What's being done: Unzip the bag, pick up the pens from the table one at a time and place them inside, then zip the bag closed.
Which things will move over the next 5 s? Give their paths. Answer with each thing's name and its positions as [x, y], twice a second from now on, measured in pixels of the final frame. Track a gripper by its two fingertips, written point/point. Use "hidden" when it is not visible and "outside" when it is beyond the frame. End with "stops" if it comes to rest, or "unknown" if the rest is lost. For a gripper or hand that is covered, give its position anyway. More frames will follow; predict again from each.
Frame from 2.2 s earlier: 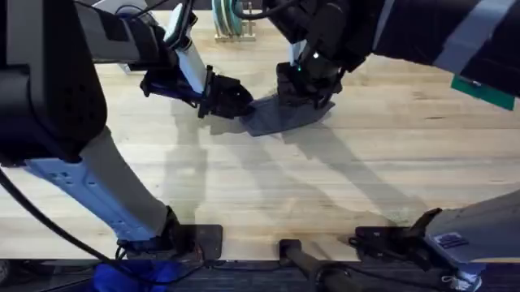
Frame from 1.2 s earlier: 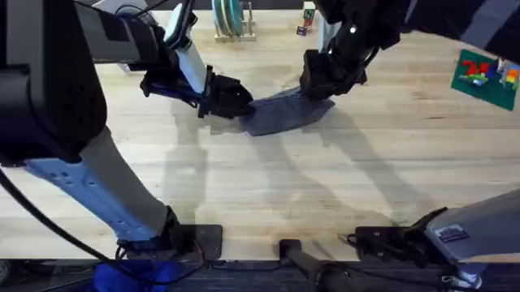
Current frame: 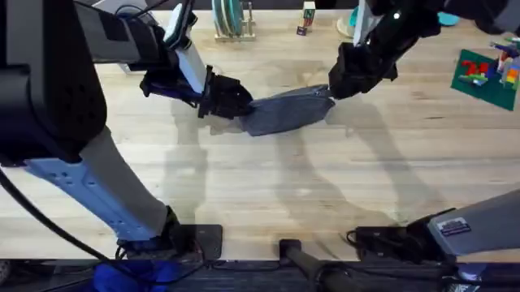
right gripper: [331, 95]/[334, 98] [348, 100]/[351, 103] [366, 105]/[369, 108] [365, 105]/[368, 108] [359, 100]/[377, 106] [360, 83]/[394, 97] [370, 72]/[393, 89] [355, 81]/[369, 96] [340, 87]/[351, 98] [325, 88]/[336, 99] [317, 86]/[329, 98]

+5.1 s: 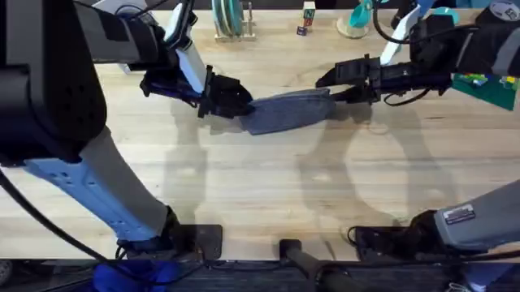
right gripper: [315, 85]/[327, 97] [315, 86]/[328, 99] [317, 81]/[330, 95] [321, 74]/[330, 91] [322, 76]/[331, 92] [321, 83]/[331, 97] [328, 90]/[344, 101] [342, 96]/[365, 104] [356, 102]/[386, 106] [362, 96]/[387, 103] [354, 91]/[370, 102]

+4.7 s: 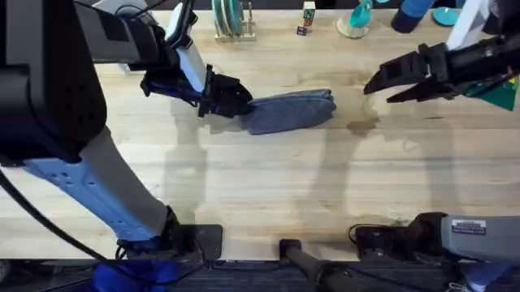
right gripper: [363, 92]/[386, 101] [350, 90]/[363, 101] [340, 87]/[350, 99] [325, 89]/[333, 100] [322, 86]/[331, 98] [321, 83]/[330, 96] [324, 83]/[331, 98] [324, 93]/[331, 105] [330, 96]/[343, 102] [343, 106]/[358, 109] [342, 117]/[348, 120]

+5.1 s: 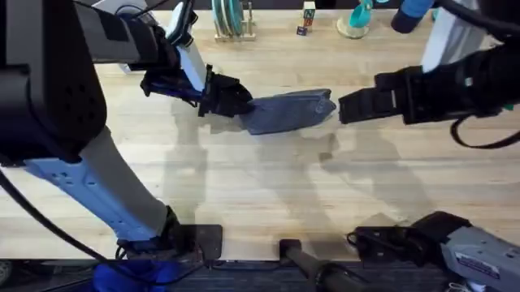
right gripper: [340, 118]/[343, 122] [324, 113]/[327, 116] [314, 112]/[318, 115] [305, 111]/[309, 114] [296, 110]/[300, 113] [285, 106]/[290, 108] [286, 102]/[291, 104] [289, 100]/[294, 103] [297, 101]/[301, 104] [304, 101]/[307, 103] [305, 101]/[308, 103]

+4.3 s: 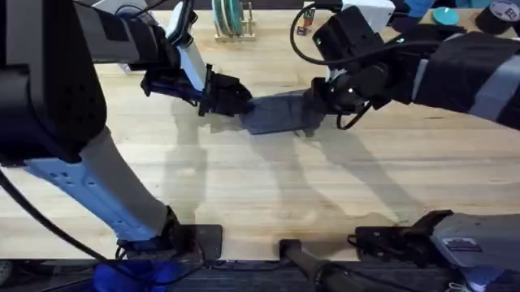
right gripper: [304, 101]/[307, 103] [304, 101]/[308, 103] [305, 101]/[308, 104] [305, 101]/[309, 104] [308, 99]/[311, 101] [315, 99]/[318, 102] [323, 101]/[327, 104] [330, 104]/[334, 107] [338, 108]/[341, 112] [348, 117]/[351, 121] [359, 129]/[362, 132]

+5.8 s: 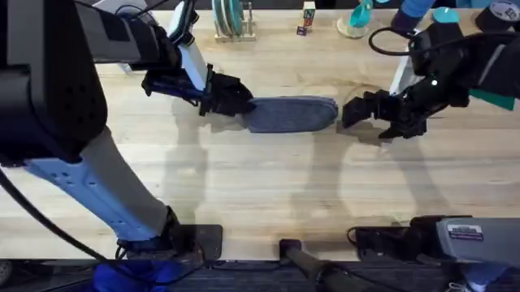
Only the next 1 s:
left gripper: [254, 99]/[257, 107] [253, 91]/[255, 111] [243, 77]/[250, 99]
right gripper: [343, 126]/[379, 137] [344, 126]/[381, 137] [352, 116]/[390, 127]

